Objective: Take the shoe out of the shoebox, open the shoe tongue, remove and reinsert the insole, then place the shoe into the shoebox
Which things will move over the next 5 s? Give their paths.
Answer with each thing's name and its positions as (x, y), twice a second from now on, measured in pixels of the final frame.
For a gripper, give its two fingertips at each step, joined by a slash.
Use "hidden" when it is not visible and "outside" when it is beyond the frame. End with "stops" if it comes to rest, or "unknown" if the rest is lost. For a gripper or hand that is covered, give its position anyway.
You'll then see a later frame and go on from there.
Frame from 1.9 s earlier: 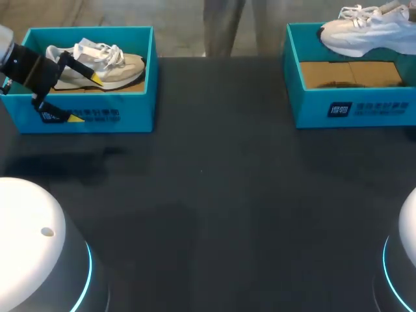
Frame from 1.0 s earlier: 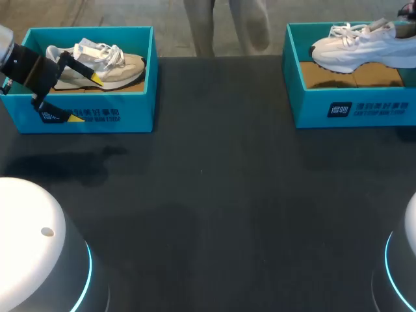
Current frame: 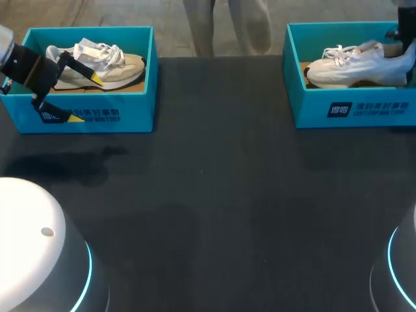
white sneaker: (361, 66) (362, 65) (363, 66) (365, 70) (366, 77) (366, 83) (366, 87) stops
robot's right gripper: (413, 62)/outside (411, 67)/(415, 66) outside outside outside outside outside outside (415, 83)/outside (411, 63)/outside (401, 57)/outside

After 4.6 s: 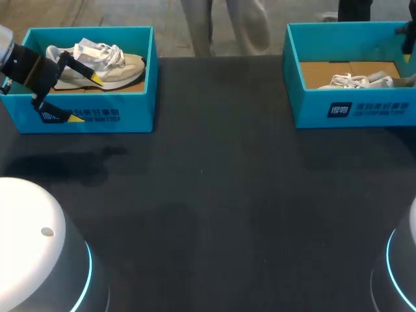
robot's left gripper: (101, 87)/(84, 118) (101, 87)/(84, 118) (101, 87)/(84, 118) (101, 87)/(84, 118) (90, 75)/(72, 105) (77, 58)/(58, 86) (66, 49)/(37, 68) (52, 49)/(18, 51) (51, 52)/(19, 52) (55, 47)/(26, 48) (52, 45)/(29, 46)
robot's right gripper: (408, 61)/outside (396, 59)/outside (396, 60)/outside (388, 77)/(415, 70) (378, 86)/(401, 73) stops

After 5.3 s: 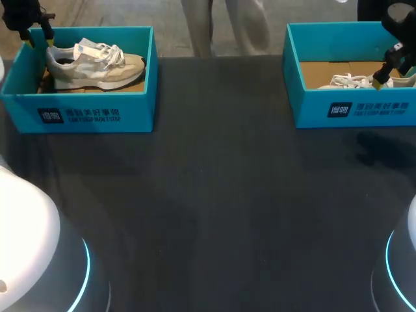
beige and white sneaker: (94, 67) (94, 67) (94, 67) (94, 66) (93, 64) (89, 56) (79, 40) (68, 18) (70, 8) (84, 12) (99, 28)
robot's left gripper: (50, 45)/(34, 46) (55, 52)/(41, 51) (56, 59)/(42, 59) (60, 66)/(42, 65) (56, 67)/(48, 67) (51, 65)/(46, 65) (37, 45)/(33, 44) (21, 18)/(16, 17) (19, 9)/(14, 8) (31, 14)/(25, 13) (39, 31)/(33, 30)

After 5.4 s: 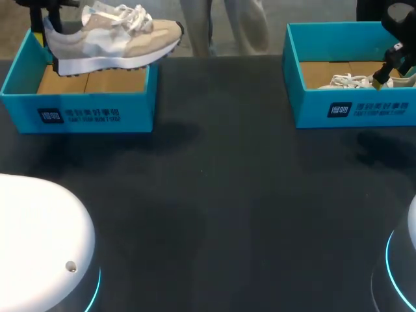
beige and white sneaker: (111, 42) (136, 65) (160, 89) (185, 112) (194, 125) (204, 142) (216, 167) (221, 178) (222, 182) stops
robot's left gripper: (52, 46)/(45, 45) (68, 66)/(61, 66) (89, 86)/(82, 86) (112, 115)/(105, 115) (121, 132)/(115, 131) (140, 146)/(134, 147) (153, 175)/(147, 175) (161, 184)/(156, 184) (161, 186)/(156, 186) (166, 185)/(148, 185) (174, 170)/(139, 173)

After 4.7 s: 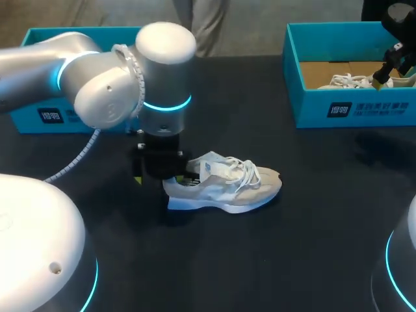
robot's left gripper: (173, 180)/(144, 181) (172, 165)/(137, 172) (155, 142)/(123, 162) (133, 139)/(109, 168) (119, 148)/(100, 179) (118, 149)/(99, 180) (117, 149)/(101, 180) (116, 155)/(107, 185) (124, 162)/(121, 191) (127, 165)/(125, 194) (134, 167)/(132, 195)

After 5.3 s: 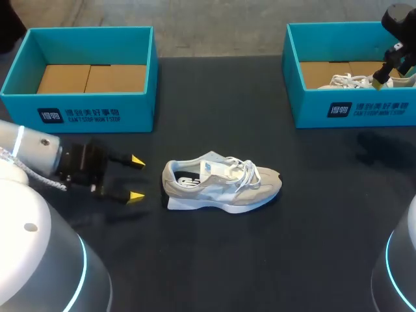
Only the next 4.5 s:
robot's left gripper: (142, 168)/(142, 196) (162, 172)/(160, 199) (167, 172)/(164, 199) (173, 173)/(170, 200) (181, 174)/(178, 201) (183, 176)/(181, 201) stops

